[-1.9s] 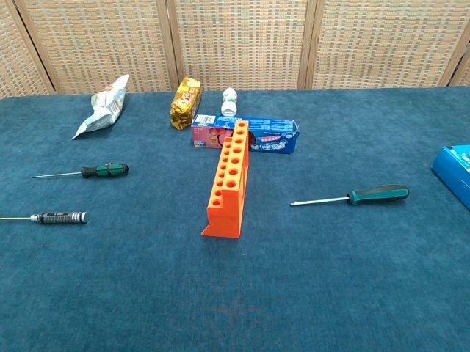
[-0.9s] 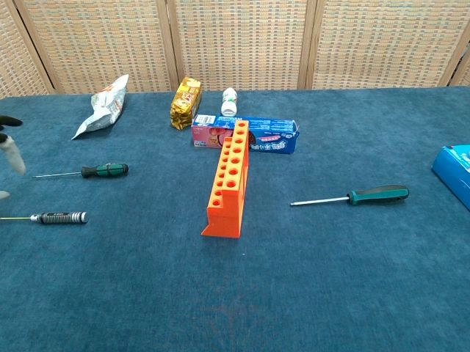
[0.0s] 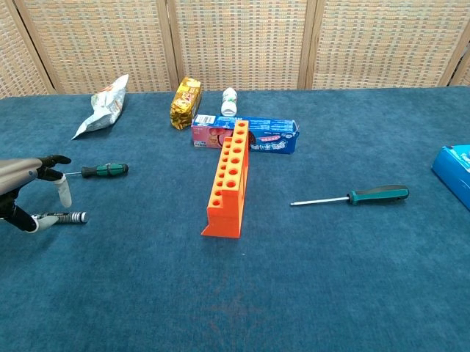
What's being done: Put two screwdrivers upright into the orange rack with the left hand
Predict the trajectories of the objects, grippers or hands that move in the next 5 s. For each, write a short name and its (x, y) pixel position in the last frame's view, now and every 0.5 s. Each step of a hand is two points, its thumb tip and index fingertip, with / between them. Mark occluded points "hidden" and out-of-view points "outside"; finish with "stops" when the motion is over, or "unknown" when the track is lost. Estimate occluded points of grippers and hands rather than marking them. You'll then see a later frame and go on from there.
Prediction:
black and silver screwdriver: (50, 218) (50, 218) (51, 217) (60, 199) (79, 144) (135, 92) (195, 74) (215, 90) (226, 100) (231, 110) (230, 135)
left robot hand: (57, 219)/(68, 205) (63, 222)/(71, 210) (69, 221)/(76, 210) (74, 200)/(80, 187) (81, 137)/(89, 121) (131, 69)/(142, 55) (190, 43)/(200, 32) (213, 64)/(222, 53) (227, 77)/(234, 66) (232, 88)/(239, 76) (234, 114)/(239, 102)

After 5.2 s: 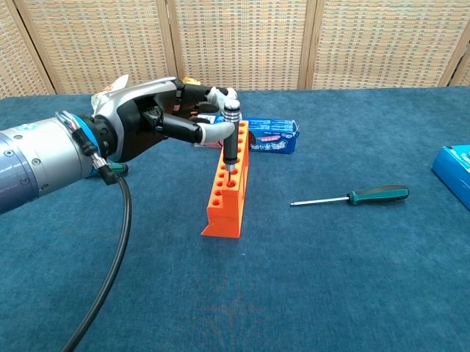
black and silver screwdriver: (230, 148) (230, 157) (232, 161) (233, 163) (234, 166) (236, 166) (236, 166) (236, 166) (236, 166) (234, 166) (229, 166)
left robot hand: (234, 128)/(239, 117) (234, 136)/(238, 120) (237, 143)/(239, 125) (238, 145)/(239, 127) (239, 152)/(239, 123) (242, 165)/(241, 103) (215, 120)/(220, 40) (225, 117)/(239, 32) (253, 109)/(261, 31) (249, 119)/(253, 51) (231, 116)/(241, 52)

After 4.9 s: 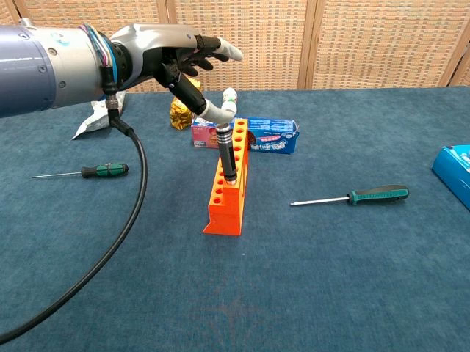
left robot hand: (233, 117)/(241, 57) (225, 111)/(239, 33) (238, 122)/(249, 46) (236, 117)/(243, 42) (192, 112)/(199, 47) (95, 139)/(105, 106) (90, 162)/(95, 139) (106, 167)/(110, 150) (108, 173)/(112, 159) (111, 175)/(114, 162) (114, 173)/(115, 161)

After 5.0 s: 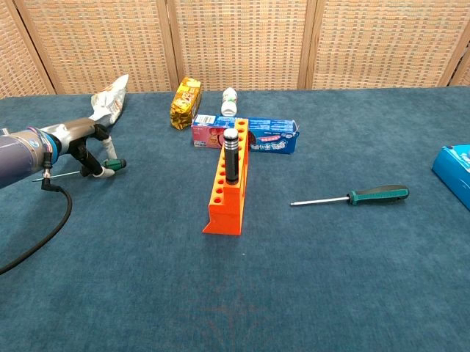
small green and black screwdriver: (90, 170) (109, 134) (151, 59) (208, 45) (225, 49) (229, 56) (236, 63) (237, 90) (240, 114) (239, 121) (239, 125)
left robot hand: (114, 173)/(115, 161) (121, 128)/(120, 110) (159, 45)/(154, 21) (213, 17)/(206, 1) (231, 23)/(223, 10) (236, 31)/(228, 19) (242, 39)/(234, 27) (243, 69)/(236, 57) (247, 96)/(240, 83) (245, 104)/(238, 90) (245, 109)/(237, 90)

